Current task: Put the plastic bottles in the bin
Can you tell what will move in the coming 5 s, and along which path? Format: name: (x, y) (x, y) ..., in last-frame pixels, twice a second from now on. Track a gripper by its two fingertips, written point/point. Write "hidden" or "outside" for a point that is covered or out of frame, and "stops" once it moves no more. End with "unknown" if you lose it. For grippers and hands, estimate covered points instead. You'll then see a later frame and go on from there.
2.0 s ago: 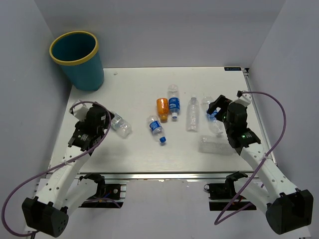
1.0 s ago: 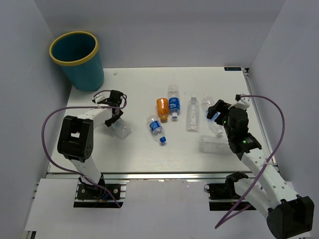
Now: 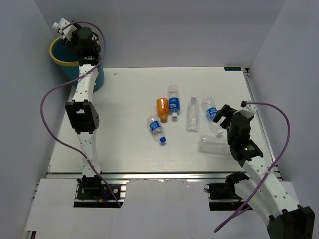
blue-label bottle with blue cap: (157, 129) (157, 129) (157, 129) (157, 129) (153, 130) (97, 63) hidden hidden hidden hidden hidden
robot's left gripper: (66, 40)/(72, 29) (58, 34)/(68, 19) (119, 75)/(134, 68) (141, 121)/(155, 115) (147, 125)/(156, 122) (82, 56)/(90, 47) (53, 41)/(60, 25) (63, 37)/(76, 23) (136, 95)/(150, 93) (152, 103)/(165, 103) (154, 103)/(162, 103)
robot's right gripper: (219, 111)/(235, 117) (217, 111)/(233, 116) (212, 117)/(227, 122) (214, 119)/(230, 124) (214, 120)/(230, 125) (214, 120)/(229, 125) (212, 120)/(228, 124) (210, 121)/(225, 124) (199, 105)/(213, 107) (201, 110)/(215, 113) (204, 113)/(219, 117)

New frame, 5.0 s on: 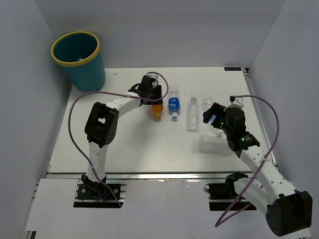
orange bottle: (157, 108) (96, 50) (76, 48) hidden hidden hidden hidden hidden hidden hidden hidden
blue-label bottle with white cap: (173, 102) (173, 102) (173, 102) (173, 101) (172, 99) (164, 105) (152, 108) (147, 102) (86, 39) (71, 50) hidden
robot's left gripper: (153, 102)/(161, 102) (77, 43)/(86, 36) (54, 44)/(63, 29) (60, 32)/(72, 18) (115, 91)/(128, 84) (136, 98)/(147, 92) (145, 99)/(156, 94) (142, 91)/(149, 87) (58, 24)/(66, 14) (43, 45)/(52, 30) (60, 22)/(75, 9)
robot's right gripper: (204, 113)/(219, 117) (206, 114)/(221, 118) (202, 115)/(217, 118) (171, 106)/(185, 105) (171, 111)/(178, 110) (167, 121)/(174, 119) (154, 123)/(159, 120) (151, 122)/(161, 116) (166, 112)/(180, 108) (172, 115)/(186, 111) (180, 116)/(195, 116)

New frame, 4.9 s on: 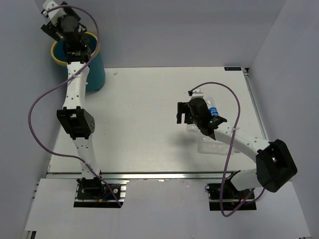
slim clear unlabelled bottle: (193, 114) (193, 114) (190, 112) (171, 110) (161, 109) (146, 92) (91, 41) hidden (78, 57) stops
robot's left gripper: (51, 25)/(64, 11) (115, 67)/(129, 61) (137, 94)/(149, 89) (154, 97)/(165, 94) (158, 94)/(163, 93) (143, 80)/(148, 78) (64, 24)/(70, 19) (43, 30)/(50, 21) (40, 19)/(54, 4) (111, 67)/(123, 60) (137, 93)/(148, 89)
robot's right gripper: (178, 116)/(193, 114) (185, 118)/(199, 119) (186, 118)/(195, 118) (167, 122)/(173, 119) (164, 124)/(170, 121) (164, 118)/(174, 113) (171, 112)/(184, 107) (174, 113)/(187, 109) (190, 104)/(204, 103) (206, 116)/(221, 117) (206, 119)/(215, 119)

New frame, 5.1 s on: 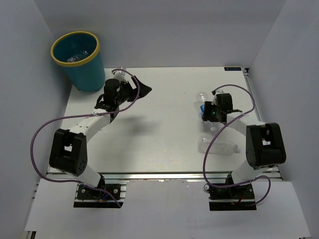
clear bottle with blue label: (207, 112) (166, 107) (160, 105) (146, 92) (85, 40) (71, 45) (80, 55) stops
large clear unlabelled bottle: (218, 146) (218, 146) (218, 146) (218, 146) (218, 146) (218, 146) (218, 146) (217, 147) (202, 136) (183, 119) (172, 110)
robot's left gripper: (141, 93)/(151, 89) (151, 97)/(161, 93) (152, 94)/(160, 91) (143, 87)/(154, 83) (55, 27)/(66, 15) (42, 40)/(54, 27) (46, 25)/(59, 11) (123, 59)/(137, 54) (136, 89)/(148, 84) (164, 95)/(174, 92) (169, 95)/(173, 94)
robot's right gripper: (202, 117)/(211, 117) (163, 115)/(170, 112) (158, 113)/(164, 110) (156, 112)/(166, 107) (174, 106)/(186, 101) (196, 123)/(211, 124) (216, 137)/(230, 147) (214, 136)/(225, 148) (197, 128)/(206, 132) (172, 119)/(180, 117) (166, 115)/(173, 113)

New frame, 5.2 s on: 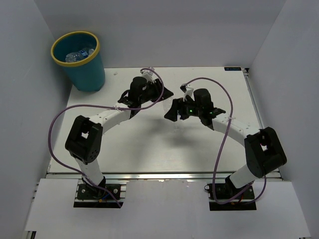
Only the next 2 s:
large clear unlabelled bottle: (171, 110) (128, 69) (67, 41) (71, 47) (71, 49)
robot's left gripper: (168, 95)/(172, 93) (108, 43)/(113, 40) (29, 19)/(34, 13) (46, 33)/(57, 20) (46, 19)/(59, 7)
robot's right gripper: (165, 115)/(174, 112) (173, 105)/(185, 101) (179, 109)/(193, 107) (182, 108)/(196, 106) (184, 112)/(197, 110)

